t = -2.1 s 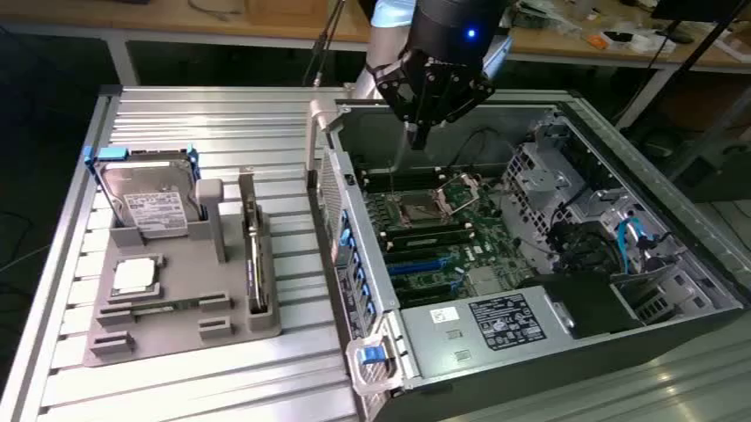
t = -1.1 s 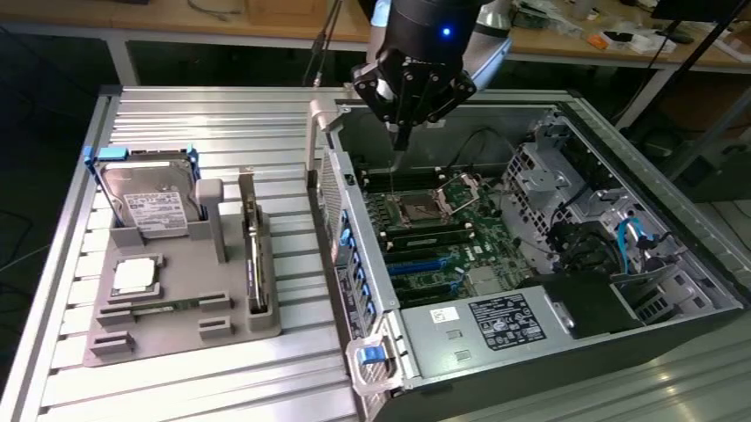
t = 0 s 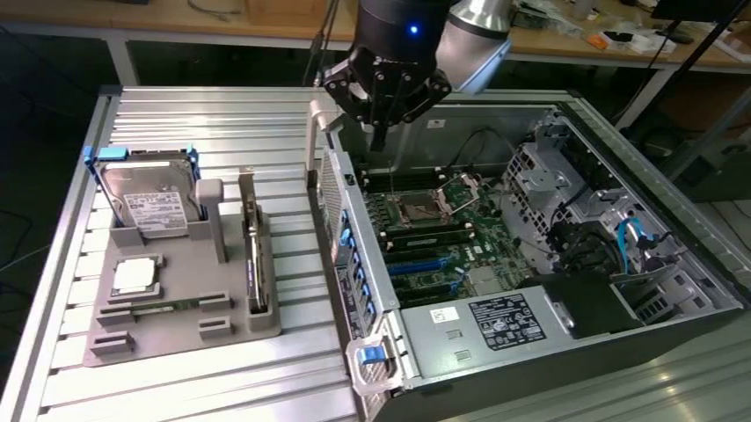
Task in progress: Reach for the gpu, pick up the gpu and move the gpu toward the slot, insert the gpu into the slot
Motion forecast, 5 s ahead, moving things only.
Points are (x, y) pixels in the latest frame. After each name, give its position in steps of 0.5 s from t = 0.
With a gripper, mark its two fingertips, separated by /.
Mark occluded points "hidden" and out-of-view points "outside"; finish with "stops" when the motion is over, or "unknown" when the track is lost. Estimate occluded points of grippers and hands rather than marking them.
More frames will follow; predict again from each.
gripper: (378, 145)/(377, 145) (371, 146)/(371, 146) (365, 146)/(364, 146) (358, 146)/(358, 146) (344, 147)/(343, 147) (331, 147)/(331, 147) (318, 148)/(317, 148) (308, 149)/(307, 149) (297, 149)/(296, 149) (283, 150)/(283, 150) (271, 150)/(270, 150)

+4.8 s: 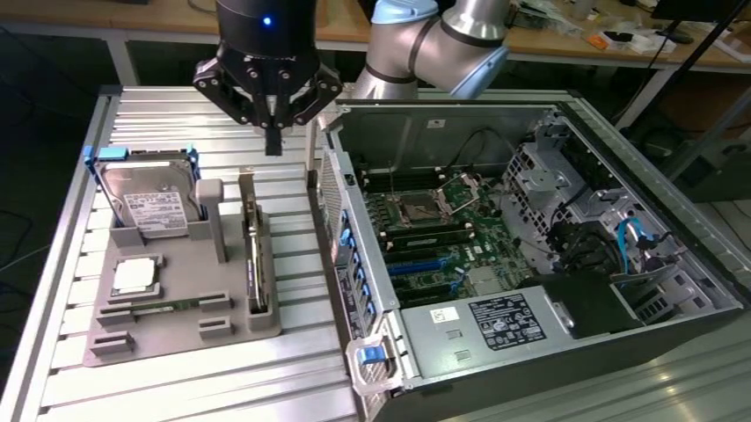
gripper: (276, 150)/(275, 150) (263, 151)/(263, 151) (252, 151)/(252, 151) (242, 152)/(241, 152) (232, 152)/(231, 152) (232, 152)/(231, 152) (232, 152)/(231, 152) (235, 152)/(228, 152) (245, 152)/(218, 152) (252, 151)/(206, 151) (253, 152)/(195, 153)

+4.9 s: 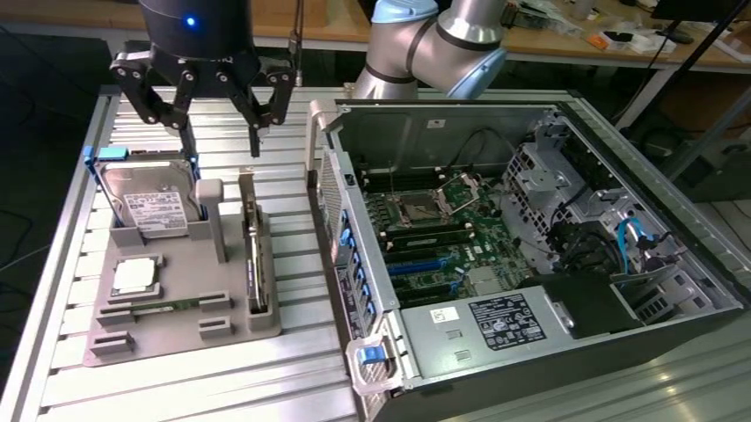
gripper: (254, 151)/(196, 152) (250, 155)/(192, 157) (250, 160)/(193, 165) (252, 172)/(195, 177) (264, 179)/(208, 184) (271, 185)/(218, 191) (272, 193)/(219, 199) (272, 200)/(221, 207) (273, 209)/(222, 215) (274, 214)/(223, 220) (274, 219)/(224, 225)

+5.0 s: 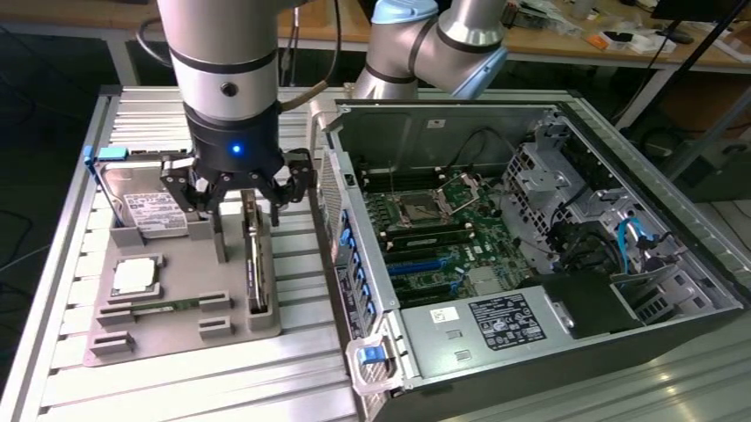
gripper: (274, 219)/(224, 225) (274, 225)/(225, 230) (274, 230)/(226, 235) (275, 235)/(227, 241) (275, 240)/(228, 246) (275, 245)/(228, 250) (276, 249)/(229, 255) (276, 253)/(230, 258) stops

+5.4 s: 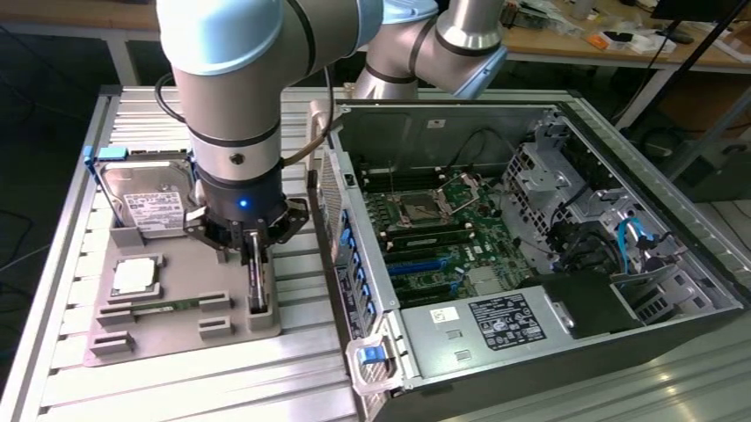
gripper: (264, 257)/(245, 259) (264, 257)/(250, 259) (265, 257)/(251, 259) (265, 258)/(251, 259) (265, 258)/(252, 259) (265, 256)/(252, 258) (265, 252)/(251, 254) (265, 249)/(250, 251) (264, 246)/(250, 248) stops

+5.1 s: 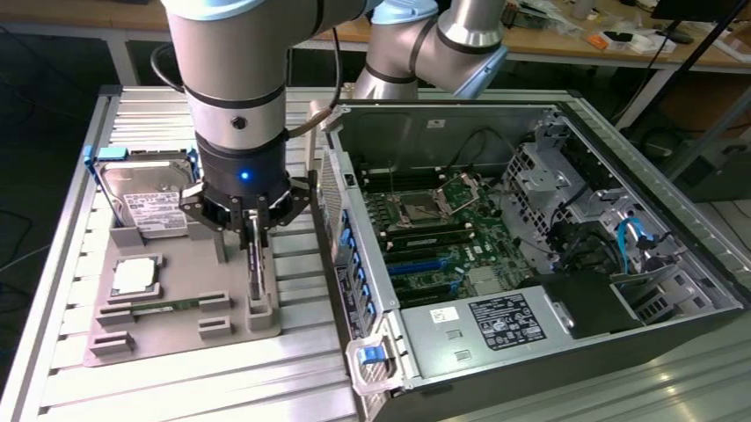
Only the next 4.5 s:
graphics card: (255, 238) (254, 234) (253, 231) (253, 227) (252, 223) (251, 219) (251, 216) (251, 213) (250, 210) (250, 206)
gripper: (264, 241)/(250, 243) (264, 237)/(249, 239) (263, 232)/(248, 233) (263, 227)/(247, 228) (262, 223)/(247, 224) (262, 218)/(246, 220) (262, 215)/(246, 216) (261, 212)/(245, 213) (261, 210)/(245, 211) (261, 205)/(245, 207)

